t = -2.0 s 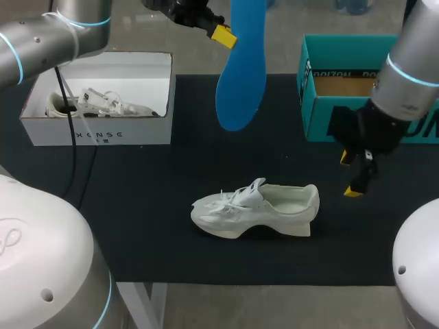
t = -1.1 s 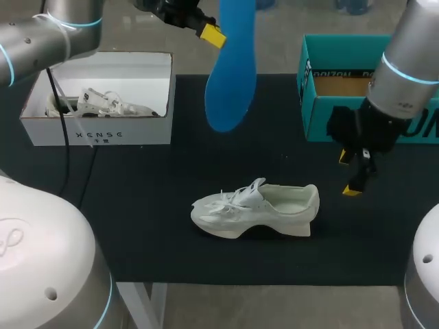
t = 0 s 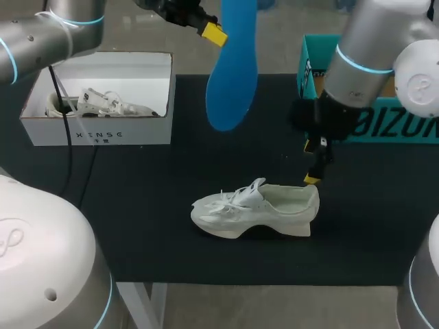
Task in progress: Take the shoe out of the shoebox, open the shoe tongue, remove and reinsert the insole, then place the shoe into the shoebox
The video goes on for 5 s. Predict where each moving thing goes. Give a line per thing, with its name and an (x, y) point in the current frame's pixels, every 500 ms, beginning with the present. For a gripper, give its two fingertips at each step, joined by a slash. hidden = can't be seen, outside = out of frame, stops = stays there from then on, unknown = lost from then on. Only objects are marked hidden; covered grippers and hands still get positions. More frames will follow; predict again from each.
white sneaker: (257, 211) (257, 211) (257, 211) (257, 211) (258, 211) (273, 199) (288, 185) (293, 180) (297, 175) (307, 181) (307, 164)
right gripper: (309, 182)/(309, 151) (301, 192)/(300, 163) (293, 202)/(292, 175) (290, 203)/(290, 185) (291, 198)/(291, 190) (306, 181)/(306, 177) (321, 161)/(321, 157) (327, 156)/(327, 152) (329, 160)/(331, 156) (325, 175)/(330, 172) (320, 169)/(326, 167)

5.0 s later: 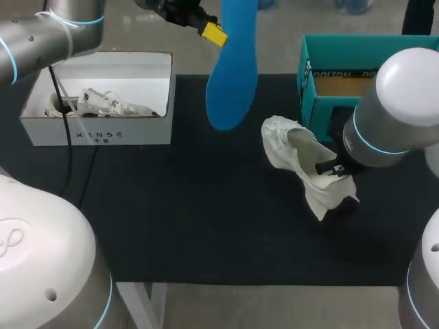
white sneaker: (307, 164) (300, 171) (293, 177) (289, 183) (289, 189) (289, 195) stops
right gripper: (320, 169)/(326, 167) (311, 174)/(317, 173) (301, 180)/(308, 179) (294, 184)/(306, 185) (290, 184)/(315, 190) (286, 185)/(323, 196) (293, 175)/(334, 187) (307, 158)/(345, 168) (311, 143)/(344, 156) (317, 122)/(337, 147) (310, 115)/(323, 144)

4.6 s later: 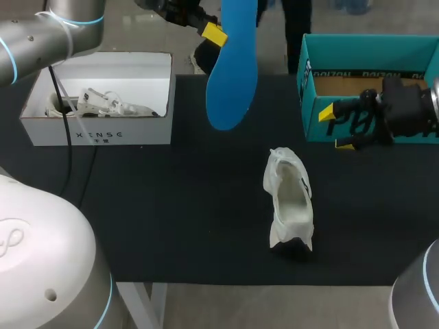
blue and black insole: (235, 60) (235, 60) (235, 60) (235, 60) (235, 60) (235, 60) (229, 62) (210, 78) (211, 111) (213, 120) (212, 131)
left gripper: (225, 42)/(227, 38) (225, 42)/(227, 38) (225, 42)/(227, 38) (225, 42)/(227, 38) (225, 42)/(227, 38) (225, 42)/(227, 38) (217, 46)/(219, 42) (196, 71)/(198, 67) (196, 109)/(199, 105) (199, 119)/(201, 115) (198, 131)/(201, 128)
right gripper: (319, 118)/(335, 145) (308, 114)/(320, 143) (297, 109)/(305, 141) (288, 105)/(292, 134) (283, 102)/(285, 130) stops

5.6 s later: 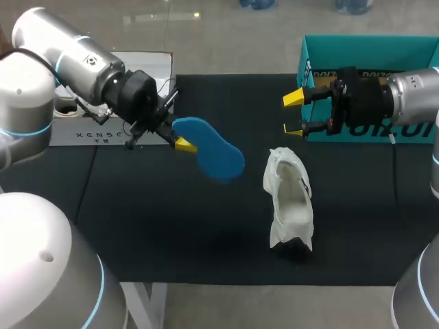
blue and black insole: (211, 148) (217, 139) (223, 130) (237, 139) (257, 139) (264, 134) (276, 132) (278, 123) (277, 129) (276, 134) (277, 140)
left gripper: (197, 149)/(199, 146) (202, 141)/(204, 138) (208, 132)/(210, 129) (225, 142)/(226, 139) (247, 140)/(248, 138) (253, 134)/(254, 131) (264, 132)/(265, 130) (267, 130)/(268, 127) (251, 134)/(266, 118) (234, 139)/(264, 109) (229, 140)/(265, 106)
right gripper: (283, 102)/(285, 130) (283, 102)/(285, 130) (283, 102)/(285, 130) (283, 102)/(285, 130) (283, 102)/(285, 130) (283, 102)/(285, 130) (283, 104)/(285, 128) (283, 113)/(284, 117) (283, 113)/(284, 117) (283, 114)/(284, 118) (284, 118)/(285, 122)

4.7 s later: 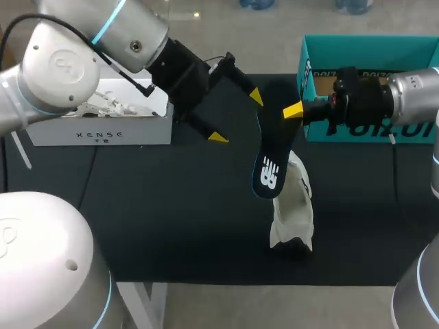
blue and black insole: (276, 136) (278, 143) (281, 151) (283, 159) (285, 160) stops
left gripper: (228, 141)/(263, 106) (229, 139)/(267, 106) (230, 138)/(270, 106) (232, 136)/(274, 106) (238, 134)/(283, 109) (244, 132)/(292, 112) (247, 122)/(297, 105) (234, 121)/(282, 102) (203, 144)/(242, 116) (209, 155)/(230, 118) (224, 162)/(226, 117)
right gripper: (283, 114)/(284, 118) (285, 121)/(286, 125) (287, 128)/(288, 133) (289, 136)/(289, 140) (290, 136)/(291, 140) stops

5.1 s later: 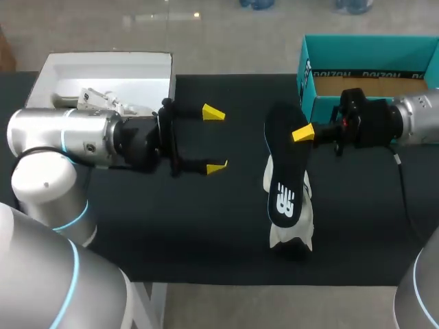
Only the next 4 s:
blue and black insole: (287, 161) (287, 161) (287, 161) (287, 161) (287, 161) (287, 161) (287, 161) (281, 168) (273, 180)
left gripper: (227, 164)/(225, 117) (235, 164)/(235, 124) (243, 164)/(246, 131) (251, 164)/(256, 137) (262, 162)/(268, 140) (274, 160)/(279, 143) (280, 155)/(282, 151) (272, 160)/(274, 156) (265, 171)/(267, 166)
right gripper: (293, 137)/(294, 141) (293, 137)/(294, 141) (293, 137)/(294, 141) (293, 137)/(294, 141) (293, 137)/(294, 141) (293, 137)/(294, 141) (294, 136)/(294, 141) (331, 123)/(333, 142) (359, 115)/(373, 127)

